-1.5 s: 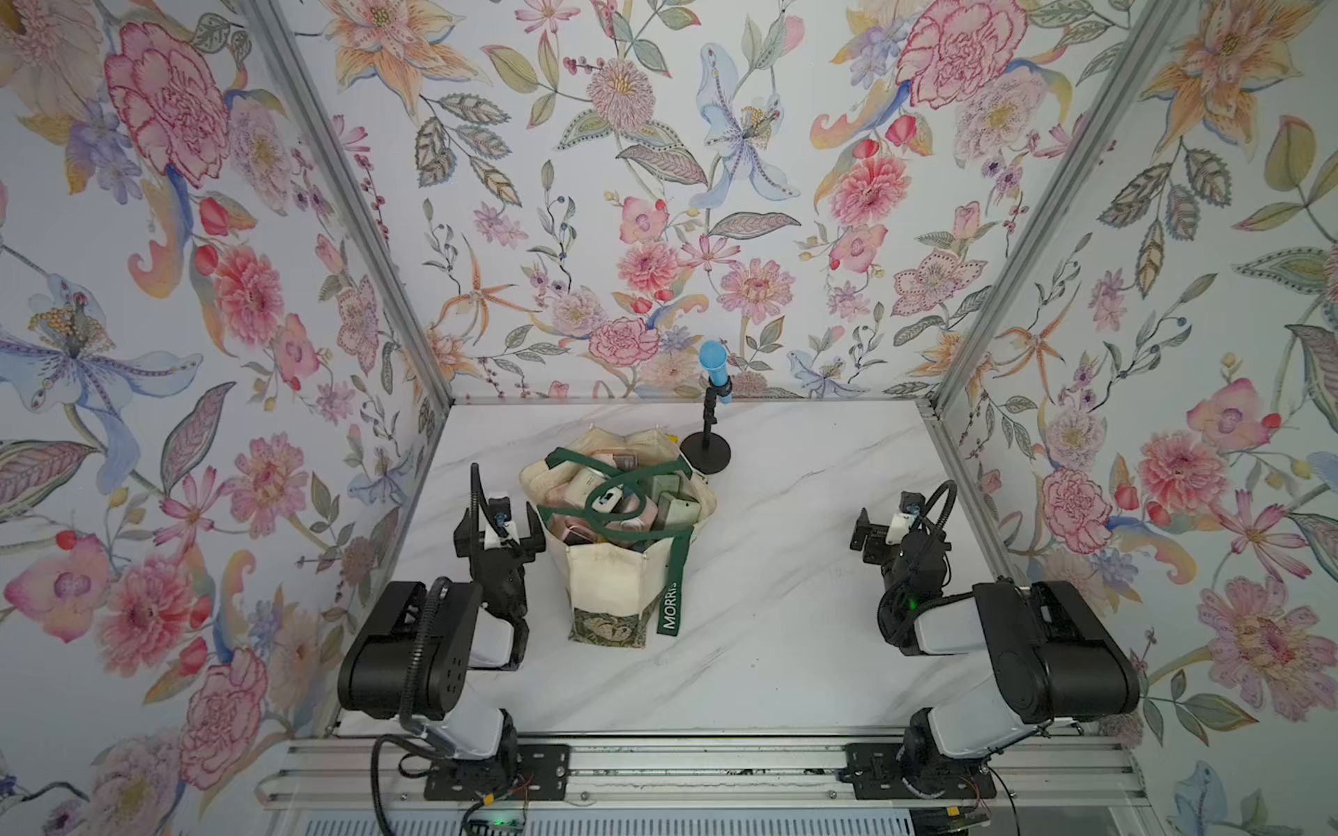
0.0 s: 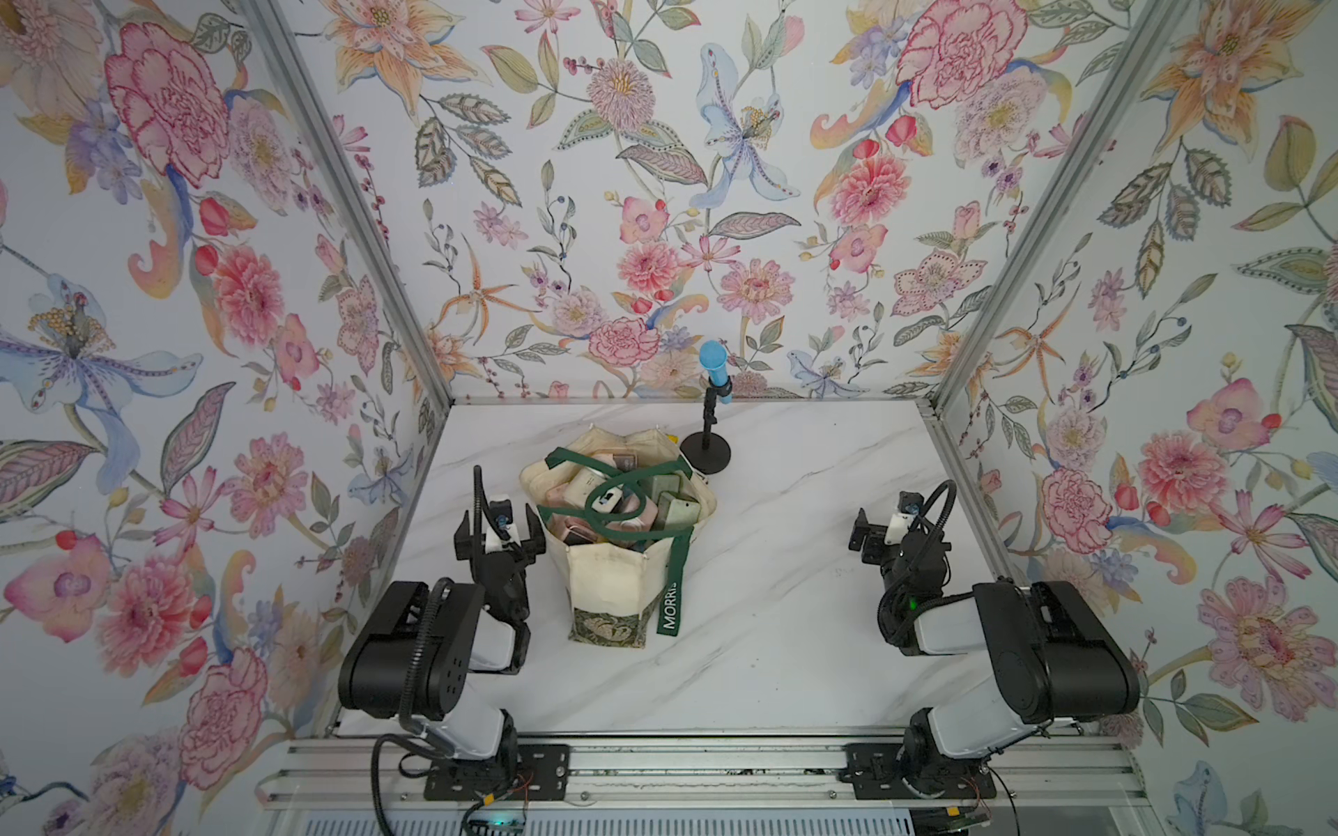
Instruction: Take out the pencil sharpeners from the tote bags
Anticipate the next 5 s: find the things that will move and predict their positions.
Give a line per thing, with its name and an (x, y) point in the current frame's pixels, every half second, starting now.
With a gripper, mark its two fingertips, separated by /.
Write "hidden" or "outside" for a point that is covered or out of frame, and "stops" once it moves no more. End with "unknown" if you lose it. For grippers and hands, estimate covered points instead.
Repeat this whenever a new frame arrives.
robot's left gripper: (470, 513)/(527, 507) (470, 551)/(525, 545) (456, 496)/(520, 480) (446, 448)/(496, 424) (471, 427)/(522, 409) (475, 464)/(526, 451) (477, 466)/(528, 453) (500, 473)/(549, 463) (522, 481)/(564, 476) (518, 472)/(562, 468) (515, 471)/(560, 467)
robot's right gripper: (862, 512)/(916, 519) (867, 490)/(928, 497) (903, 480)/(954, 500) (872, 455)/(917, 470) (754, 416)/(793, 419) (694, 484)/(726, 477) (694, 499)/(695, 499) (691, 533)/(692, 532) (690, 532)/(691, 532) (676, 535)/(705, 504) (638, 517)/(658, 484)

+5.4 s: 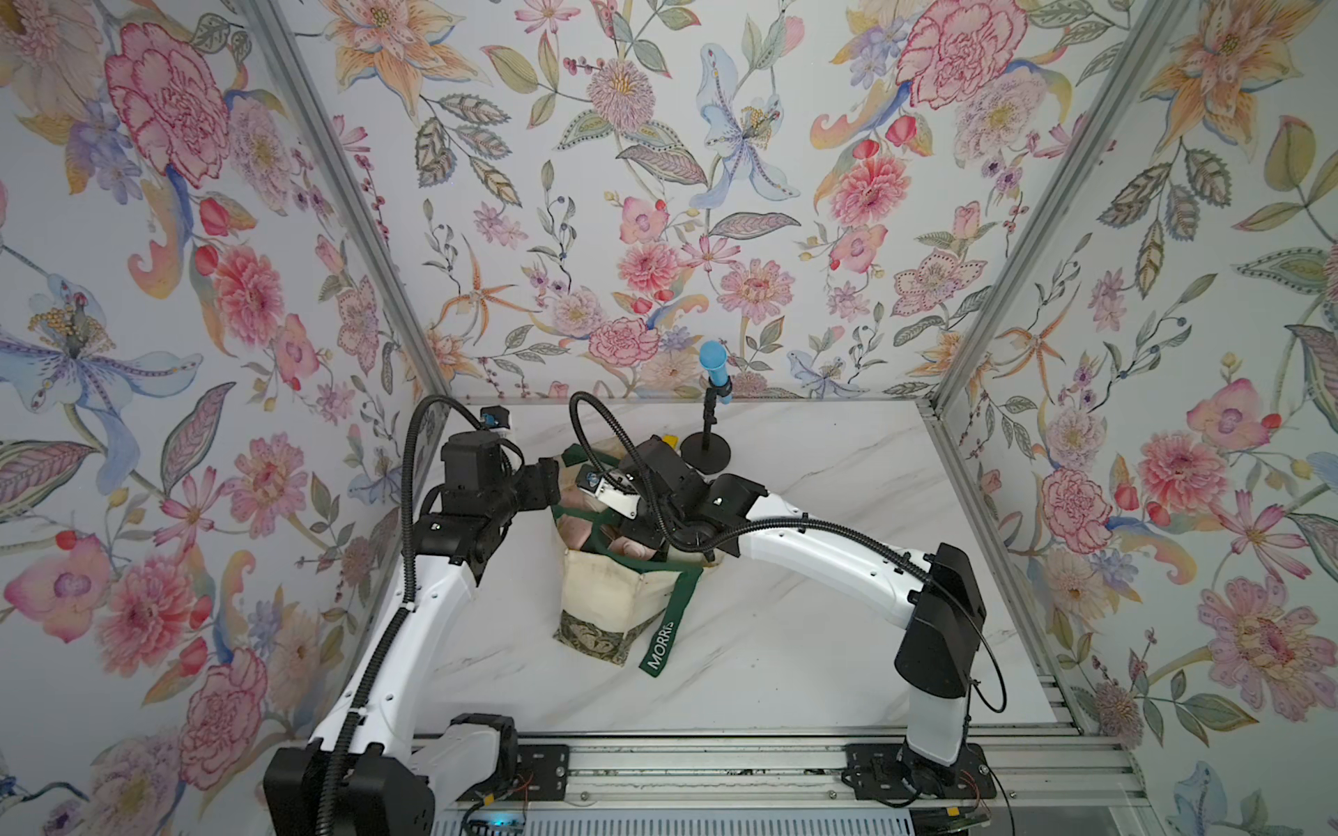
robot's left gripper: (512, 470)/(558, 466) (511, 469)/(556, 464) (543, 459)/(590, 462) (577, 459)/(619, 458) (592, 465)/(628, 458) (616, 441)/(637, 435) (512, 406)/(532, 390) (488, 430)/(513, 412) (619, 455)/(663, 462) (621, 464)/(655, 475) (627, 468)/(631, 469)
robot's right gripper: (618, 516)/(629, 491) (634, 504)/(635, 502) (793, 520)/(828, 512) (819, 520)/(869, 520) (814, 522)/(861, 521) (809, 524)/(856, 523) (807, 525)/(854, 524) (801, 530)/(847, 528) stops

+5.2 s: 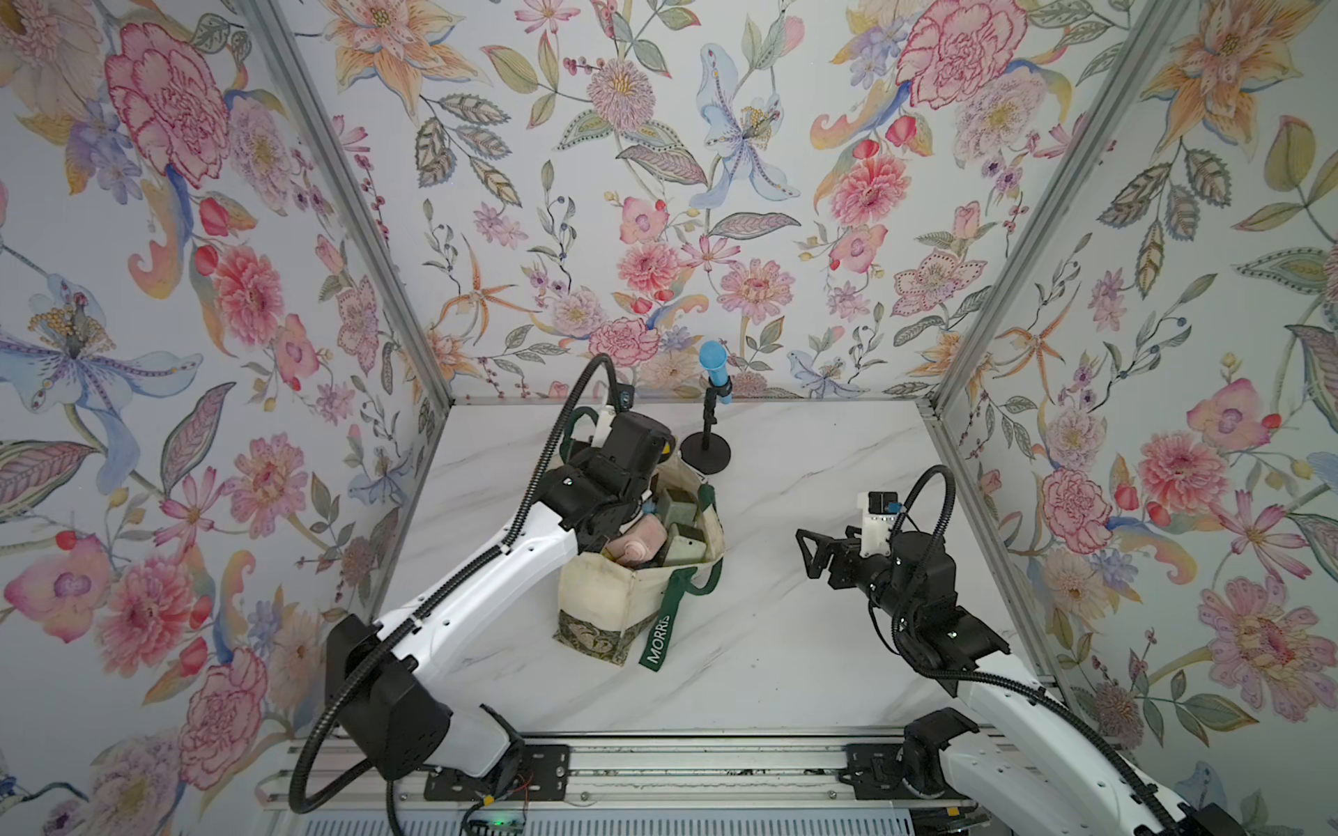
robot's left gripper: (597, 445)/(602, 446) (404, 482)/(458, 462) (433, 481)/(490, 459) (501, 494)/(546, 478) (554, 482)/(568, 477) (570, 474)/(571, 474) (585, 474)/(587, 474) (595, 456)/(596, 456) stops
robot's right gripper: (798, 533)/(844, 531) (796, 535)/(842, 533) (794, 536)/(841, 534) (794, 536)/(841, 534) (794, 537)/(841, 535) (771, 542)/(813, 530) (701, 581)/(737, 552) (611, 622)/(636, 581) (635, 569)/(663, 531) (621, 531)/(656, 501) (599, 507)/(643, 483)

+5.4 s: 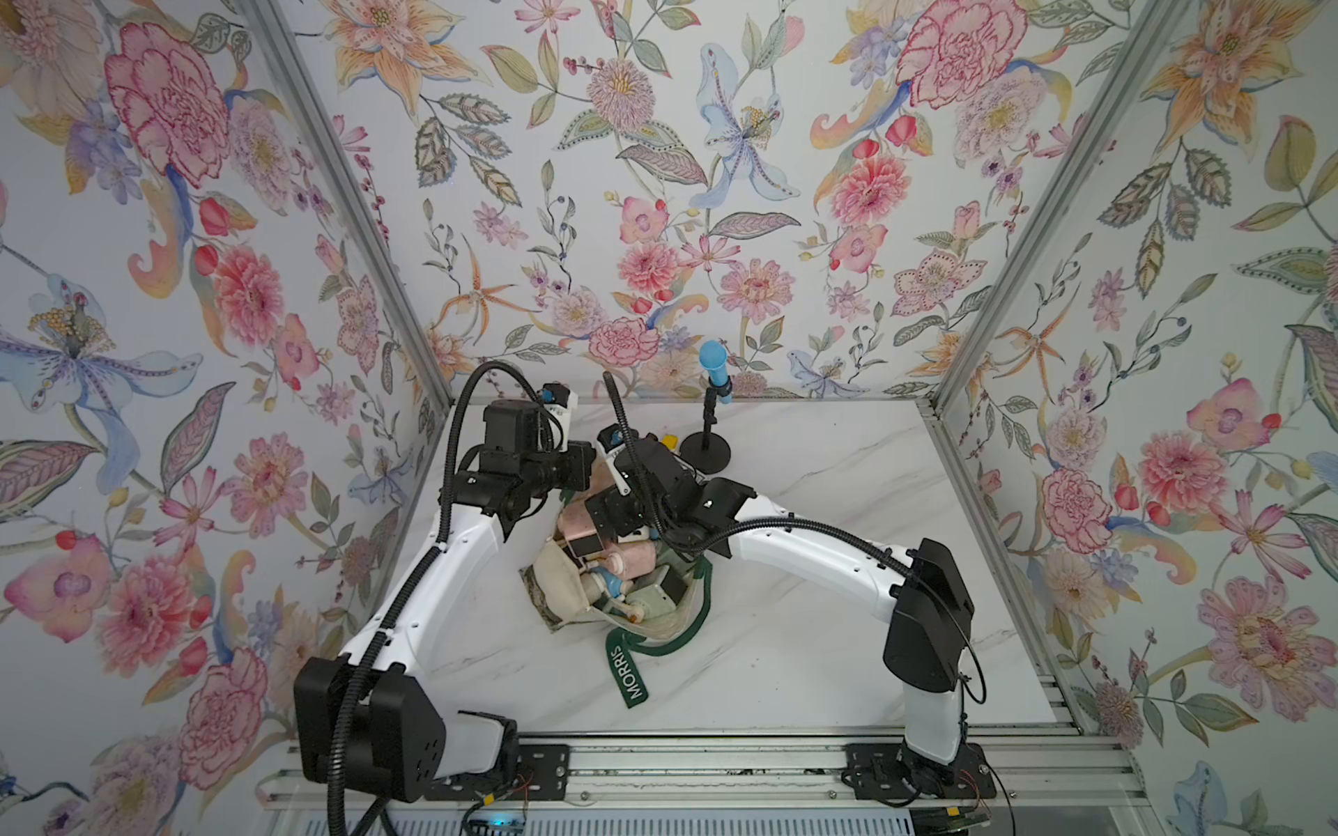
cream pencil sharpener: hidden hidden (629, 508) (629, 508) (629, 511) (631, 510) (682, 486) (792, 449) (765, 449) hidden hidden
robot's right gripper: (587, 506)/(634, 479) (605, 532)/(638, 491) (613, 534)/(634, 493) (611, 531)/(633, 487) (620, 547)/(633, 515) (622, 544)/(633, 524) (659, 509)/(674, 490) (780, 455)/(802, 454) (745, 450)/(766, 450) stops

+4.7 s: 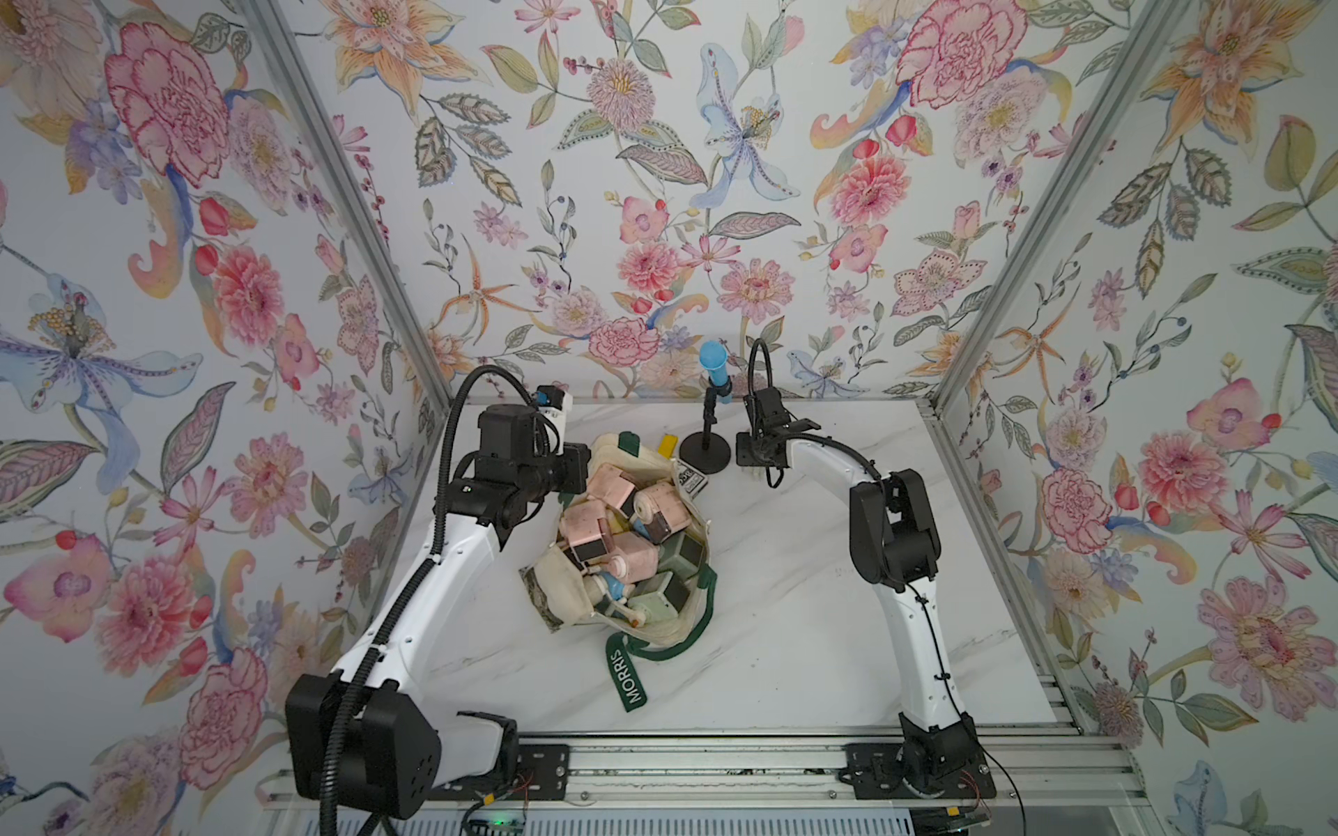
robot's right gripper: (742, 452)/(762, 452) (737, 454)/(767, 454) (741, 422)/(777, 421) (644, 477)/(679, 458) (604, 525)/(633, 488) (579, 522)/(611, 493) (568, 538)/(601, 518) (570, 539)/(599, 526) (576, 544)/(599, 532) (569, 557)/(588, 544) (582, 558)/(599, 542)

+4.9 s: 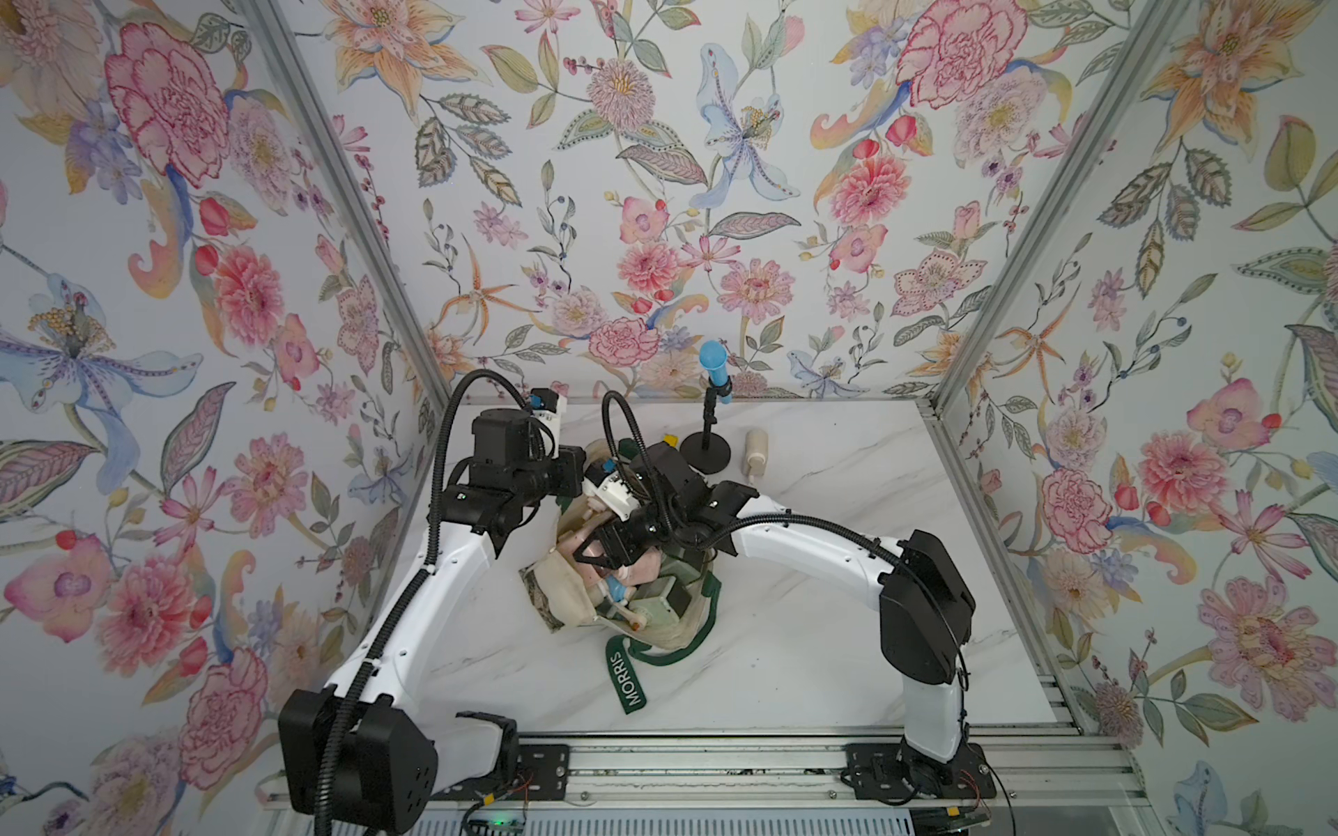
pink pencil sharpener: (592, 539) (636, 515) (751, 449) (791, 444) (782, 444) (778, 444) (777, 445) (776, 445) hidden hidden hidden
robot's right gripper: (575, 556)/(592, 542) (624, 530)/(642, 511) (749, 448)/(773, 440) (778, 446)/(803, 446) (774, 436)/(799, 436) (771, 439)/(796, 438) (770, 446)/(794, 445) (765, 452)/(793, 450) (771, 442)/(802, 440) (774, 428)/(804, 429) (674, 489)/(703, 466)

